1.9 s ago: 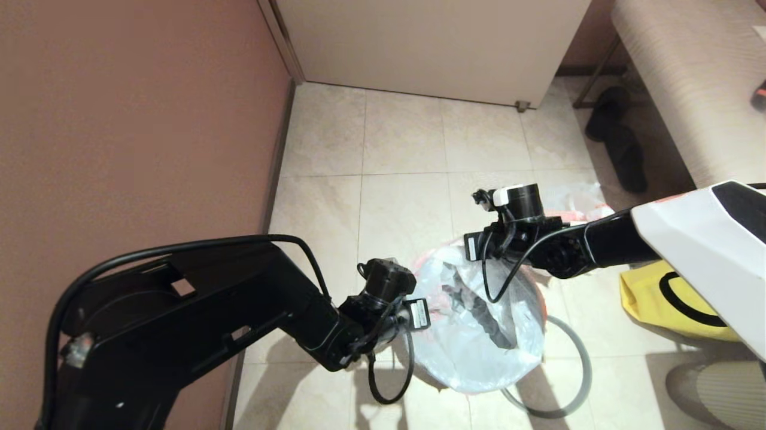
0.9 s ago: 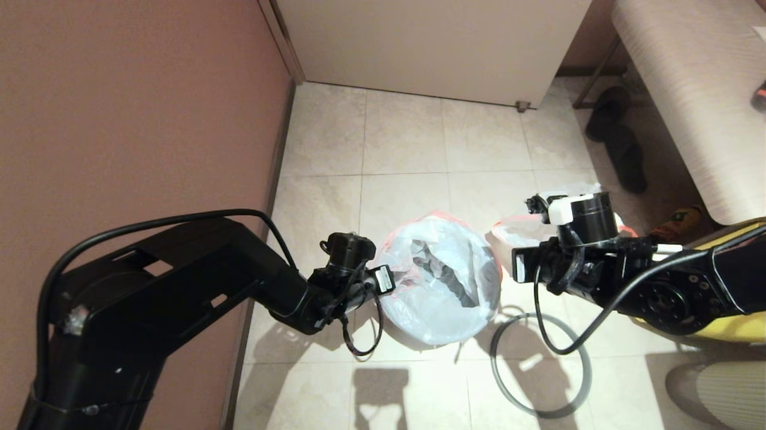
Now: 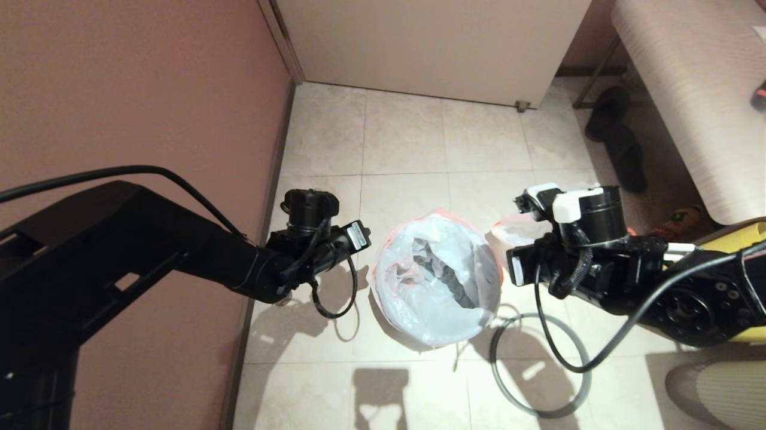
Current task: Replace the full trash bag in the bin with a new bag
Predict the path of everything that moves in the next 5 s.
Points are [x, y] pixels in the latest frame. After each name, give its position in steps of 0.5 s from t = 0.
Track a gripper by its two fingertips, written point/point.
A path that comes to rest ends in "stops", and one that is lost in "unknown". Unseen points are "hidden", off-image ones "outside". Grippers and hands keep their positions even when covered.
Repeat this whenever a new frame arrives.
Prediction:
white bin liner bag: [437, 279] [437, 279] [437, 282] [438, 284] [442, 288] [468, 298] [476, 301] stops
round trash bin: [436, 283] [436, 283] [436, 285] [436, 287] [440, 290] [466, 300] [474, 303] stops
robot's left gripper: [348, 241]/[368, 232] [344, 216]/[345, 216] [338, 192]/[338, 191] [338, 182]/[339, 182] [347, 183]/[348, 183] [353, 186]/[353, 186] [355, 191]/[356, 191] [362, 199]/[362, 199] [368, 206]/[369, 206] [371, 210]/[372, 210] [388, 259]/[389, 259]
robot's right gripper: [520, 247]/[521, 247] [462, 243]/[463, 243] [438, 261]/[438, 261] [441, 290]/[442, 290] [471, 307]/[471, 306] [517, 316]/[517, 315] [481, 318]/[481, 318] [474, 328]/[475, 328] [473, 327]/[474, 326] [479, 315]/[479, 315] [537, 281]/[538, 280]

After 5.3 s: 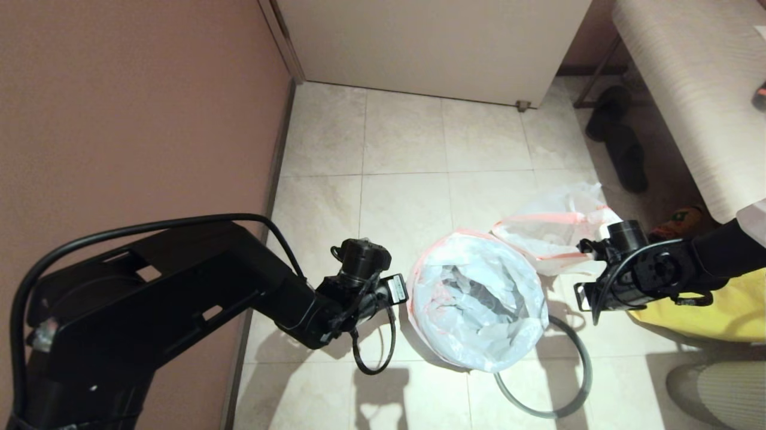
gray bin ring: [541, 364] [541, 364] [541, 364] [541, 364] [541, 364] [544, 375] [550, 372] [566, 344] [577, 266] [571, 210] [558, 181]
white plastic bag with red print: [563, 228] [569, 237] [574, 245] [576, 251] stops
robot's right gripper: [589, 301]/[591, 301] [616, 325]/[617, 325] [606, 346]/[622, 342] [584, 358]/[613, 351] [573, 369]/[604, 359] [585, 369]/[589, 368] [594, 364]/[597, 363] [615, 338]/[618, 337] [636, 270]/[639, 269] [613, 197]/[617, 197] [617, 133]/[621, 133]

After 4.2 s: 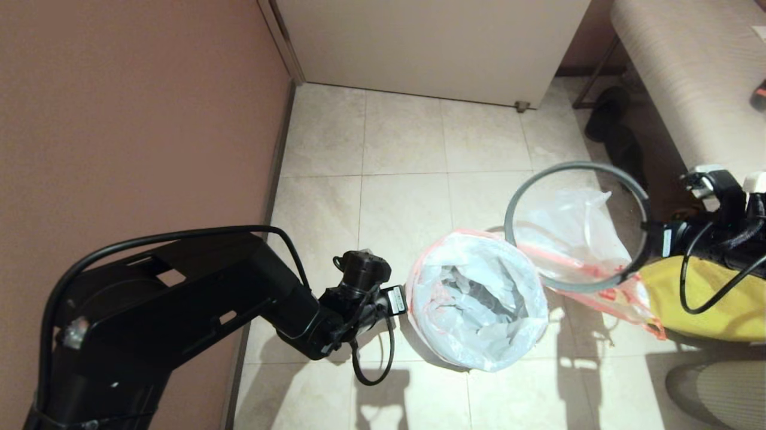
gray bin ring: [578, 227] [566, 198] [553, 170] [537, 188] [513, 277] [490, 298] [478, 308] [489, 297] [491, 295] [494, 287] [480, 287]
robot's left gripper: [391, 297]/[392, 297] [389, 295]/[390, 295] [389, 295]/[390, 295] [379, 290]/[380, 289] [376, 288]/[377, 288] [376, 290]/[376, 290] [376, 291]/[377, 291] [378, 293]/[378, 293] stops
robot's right gripper: [641, 225]/[645, 225] [599, 182]/[602, 182] [614, 140]/[618, 140] [595, 191]/[599, 193] [582, 293]/[586, 294] [551, 319]/[555, 319] [540, 302]/[543, 302] [558, 299]/[561, 299] [551, 294]/[554, 295] [558, 289]/[562, 290] [539, 286]/[543, 287]

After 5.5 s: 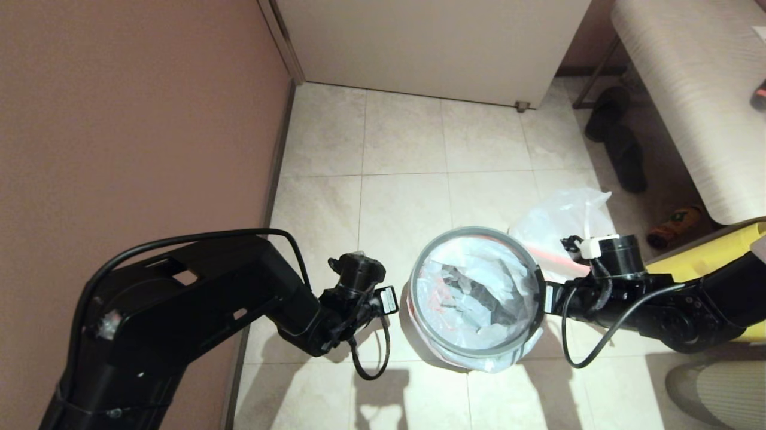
gray bin ring: [476, 291] [477, 294] [478, 300] [478, 307] [478, 314] [479, 310] [485, 309] stops
robot's left gripper: [380, 297]/[381, 296] [380, 297]/[381, 297] [381, 298]/[382, 298] [381, 299]/[382, 299] [381, 299]/[382, 299] [381, 300]/[382, 300] [381, 300]/[382, 300] [381, 301]/[382, 301] [382, 301]/[383, 301] [386, 293]/[386, 293] [393, 275]/[394, 275]
robot's right gripper: [538, 295]/[541, 296] [538, 301]/[542, 301] [546, 295]/[549, 295] [550, 300]/[554, 301] [544, 313]/[547, 313] [542, 306]/[546, 306] [549, 307]/[553, 308] [546, 309]/[549, 309] [543, 308]/[547, 308] stops

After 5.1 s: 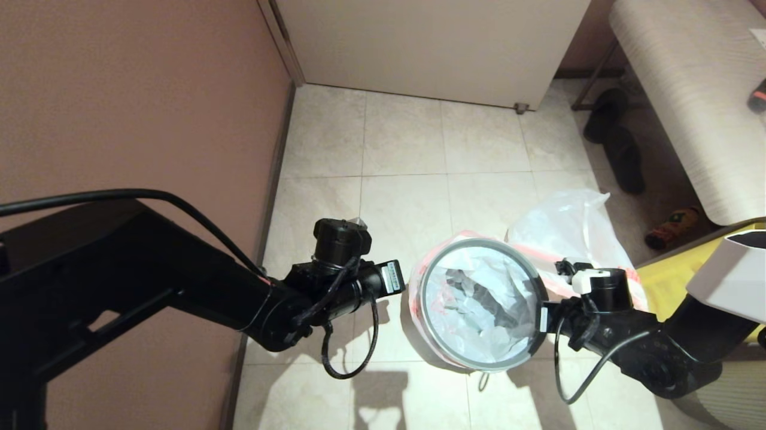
robot's left gripper: [394, 274]/[395, 274] [413, 287]/[413, 287] [416, 299]/[416, 298] [421, 300]/[421, 300] stops
robot's right gripper: [540, 312]/[543, 312] [541, 302]/[545, 302] [533, 296]/[560, 298] [543, 271]/[585, 278] [547, 266]/[548, 266] [526, 269]/[527, 269] [525, 283]/[525, 283] [528, 281]/[528, 281] [525, 283]/[526, 283] stops

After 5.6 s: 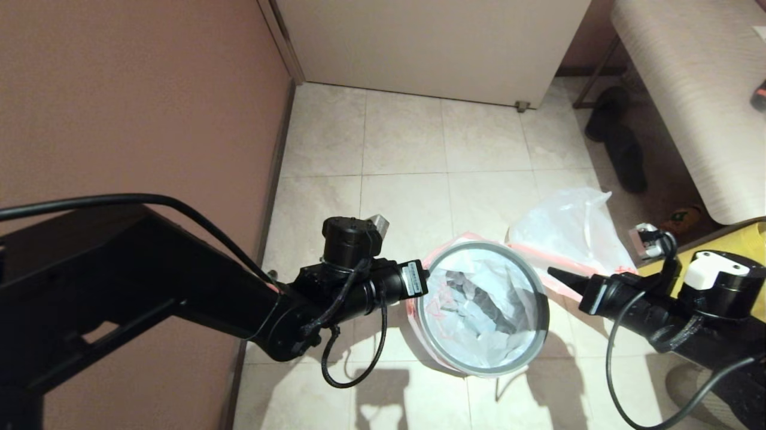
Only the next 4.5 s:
robot's left gripper: [424, 273]/[424, 273] [358, 249]/[359, 249] [184, 229]/[185, 229] outside outside outside outside stops
robot's right gripper: [551, 270]/[551, 271] [626, 286]/[627, 286] outside outside/[641, 296] outside outside outside outside stops

